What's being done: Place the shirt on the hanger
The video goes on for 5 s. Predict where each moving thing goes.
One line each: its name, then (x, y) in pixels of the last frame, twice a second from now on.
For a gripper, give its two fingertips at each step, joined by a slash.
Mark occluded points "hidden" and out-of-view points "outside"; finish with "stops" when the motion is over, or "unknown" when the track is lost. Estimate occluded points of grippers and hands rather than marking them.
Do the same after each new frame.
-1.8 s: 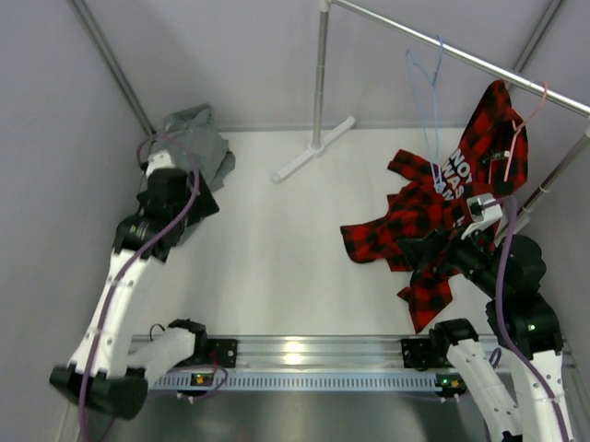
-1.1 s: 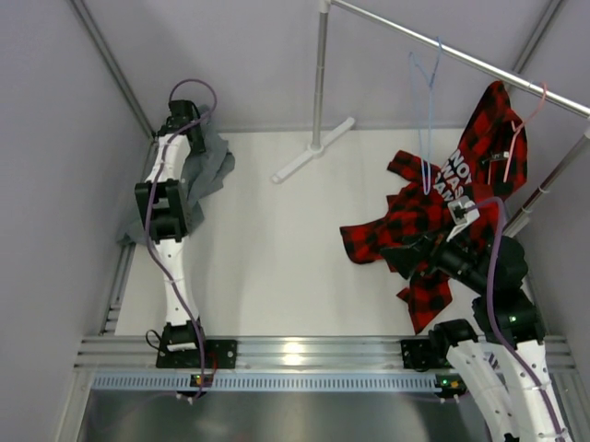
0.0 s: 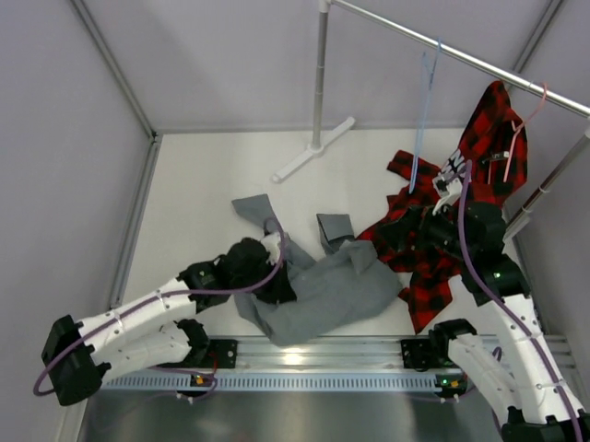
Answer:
grey button-up shirt: (316, 281) (317, 290) (316, 290) (312, 279) (316, 272) (318, 269) (321, 266) (305, 245) (292, 268) (290, 291) (290, 290)
robot's left gripper: (294, 295)/(296, 296) (277, 281)/(292, 286) (267, 271)/(285, 275) (255, 249)/(280, 254) (282, 211)/(312, 219) (326, 255)/(344, 263) (350, 262)/(350, 263) (284, 189)/(284, 189) (264, 216)/(264, 216) (272, 251)/(272, 251) (279, 245)/(279, 245)
robot's right gripper: (376, 230)/(398, 223) (360, 257)/(381, 256) (358, 264)/(373, 266) (359, 219)/(359, 219) (388, 252)/(388, 252) (383, 275)/(383, 274) (386, 269)/(386, 269) (366, 244)/(366, 244) (356, 241)/(356, 241) (339, 271)/(355, 249) (302, 271)/(309, 254)

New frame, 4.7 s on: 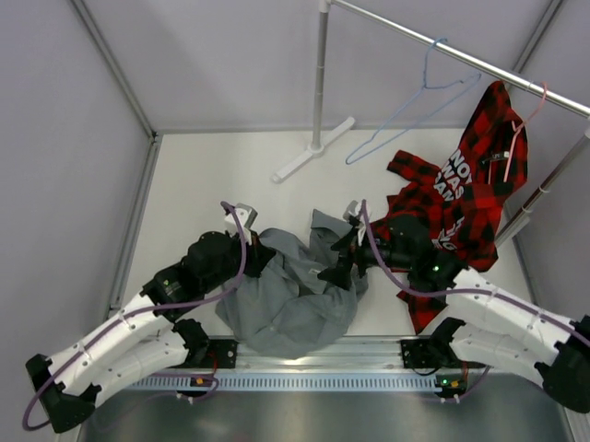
grey button-up shirt: (290, 290) (290, 289) (303, 279) (284, 268) (254, 235) (265, 259) stops
robot's left gripper: (274, 250)/(274, 250) (259, 227)/(286, 237) (231, 273)/(256, 258) (223, 246)/(223, 246) (180, 188)/(180, 188) (215, 218)/(235, 210) (296, 234)/(313, 244) (316, 237)/(316, 237) (298, 247)/(298, 247) (289, 256)/(289, 256) (287, 262)/(287, 262)
robot's right gripper: (319, 275)/(330, 249) (313, 249)/(313, 249) (359, 230)/(359, 230) (351, 244)/(351, 244) (331, 240)/(331, 240) (329, 247)/(329, 247) (328, 243)/(328, 243) (333, 243)/(333, 243) (361, 196)/(396, 191) (393, 133)/(412, 137) (401, 152)/(403, 152)

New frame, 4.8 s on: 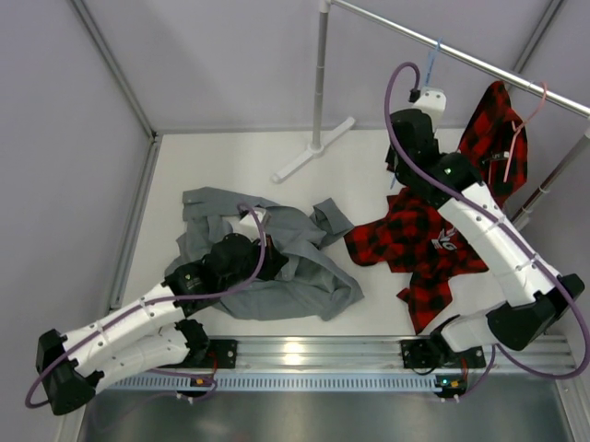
grey button-up shirt: (265, 258) (265, 258) (265, 258) (265, 258) (264, 257) (265, 256) (265, 256) (265, 255) (266, 255) (275, 247) (279, 238)
light blue wire hanger: (418, 113) (415, 113) (413, 109) (413, 82) (375, 176) (359, 234) (358, 254) (365, 255) (368, 255) (346, 230) (339, 219)
robot's left gripper: (287, 258)/(287, 258) (287, 262)/(287, 262) (287, 262)/(287, 262) (288, 259)/(288, 259) (283, 219)/(283, 219) (290, 209)/(290, 209) (297, 216)/(297, 216) (296, 207)/(296, 207) (300, 209)/(300, 209) (330, 238)/(330, 238) (313, 224)/(313, 224)
robot's right gripper: (401, 147)/(404, 147) (404, 154)/(404, 154) (407, 150)/(407, 150) (409, 130)/(409, 130) (391, 201)/(391, 201) (381, 284)/(381, 284) (382, 288)/(382, 288) (394, 289)/(394, 289) (395, 292)/(395, 292) (362, 264)/(362, 264) (357, 257)/(357, 257)

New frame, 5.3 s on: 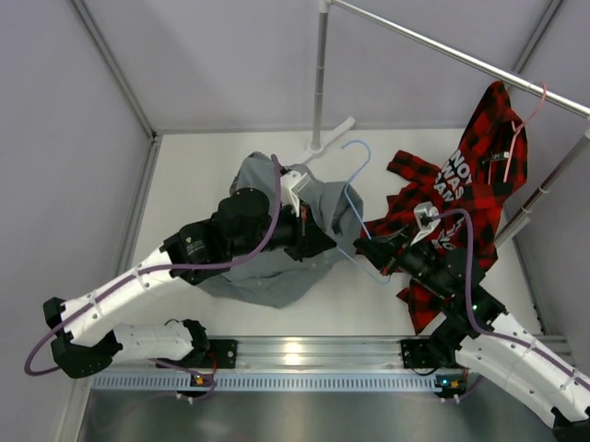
grey button-up shirt: (281, 232) (317, 196) (315, 206) (312, 209) (308, 209) (304, 220) (300, 227) (293, 243) (283, 254) (279, 259) (281, 259)
light blue wire hanger: (334, 211) (343, 179) (334, 187) (333, 190) (336, 189) (335, 200) (332, 215) (320, 234) (310, 249) (287, 228) (288, 227)
robot's left gripper: (336, 242)/(336, 242) (287, 187)/(287, 187) (347, 216)/(347, 216) (326, 182)/(326, 182) (346, 179)/(358, 192) (293, 138)/(320, 184) (344, 156)/(347, 202) (336, 206)/(335, 217) (316, 230)/(316, 231) (282, 216)/(283, 216) (285, 216)/(285, 216)
robot's right gripper: (356, 239)/(356, 239) (361, 213)/(361, 213) (346, 233)/(346, 233) (355, 218)/(355, 218) (350, 220)/(350, 220) (352, 233)/(352, 233) (359, 246)/(359, 246) (353, 256)/(353, 256) (358, 252)/(372, 221) (373, 242)/(392, 243) (345, 246)/(355, 252)

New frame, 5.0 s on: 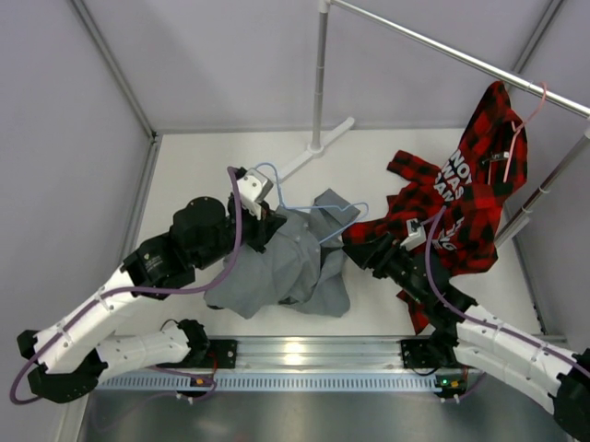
grey button-up shirt: (281, 259) (282, 259) (283, 258) (282, 257) (285, 257) (289, 256) (291, 260) (298, 258) (297, 256) (302, 256) (305, 255)
light blue wire hanger: (288, 227) (288, 227) (290, 226) (288, 224) (291, 227) (281, 233) (278, 239) (287, 239) (283, 236) (289, 237) (290, 234)
robot's left gripper: (285, 216)/(286, 217) (283, 215)/(284, 216) (286, 214)/(287, 215) (280, 211)/(280, 212) (283, 214)/(284, 214) (270, 224)/(271, 224) (262, 230)/(263, 230) (271, 228)/(272, 228) (270, 229)/(271, 230) (276, 234)/(276, 235) (276, 232)/(277, 232)
robot's right gripper: (345, 246)/(356, 252) (344, 246)/(347, 251) (340, 246)/(342, 251) (340, 243)/(341, 250) (338, 247)/(338, 247) (358, 202)/(358, 202) (364, 200)/(364, 200) (364, 199)/(364, 199) (367, 187)/(367, 187) (362, 183)/(362, 183) (363, 183)/(363, 183)

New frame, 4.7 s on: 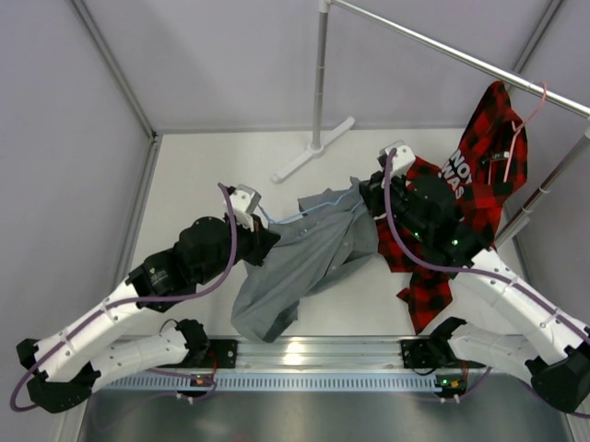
grey button-up shirt: (304, 255) (305, 256) (305, 255) (306, 252) (308, 249) (310, 246) (318, 259) (325, 271) (331, 270) (338, 249) (339, 243)
light blue wire hanger: (293, 237) (288, 233) (284, 230) (287, 232) (293, 230) (301, 220) (316, 237) (332, 254) (342, 251) (356, 212) (355, 204)
robot's left gripper: (279, 235)/(280, 235) (271, 228)/(271, 228) (268, 223)/(269, 224) (275, 234)/(276, 235) (278, 234)/(279, 234) (289, 181)/(289, 181) (309, 193)/(309, 194) (339, 253)/(339, 254) (340, 212)/(344, 242) (232, 216)/(255, 228) (253, 236)/(253, 236)
robot's right gripper: (356, 185)/(356, 185) (364, 191)/(364, 191) (375, 193)/(375, 193) (369, 171)/(369, 171) (359, 176)/(359, 176) (356, 219)/(356, 219) (379, 246)/(398, 234) (339, 237)/(348, 212) (341, 216)/(341, 216) (365, 168)/(365, 168) (359, 161)/(359, 161)

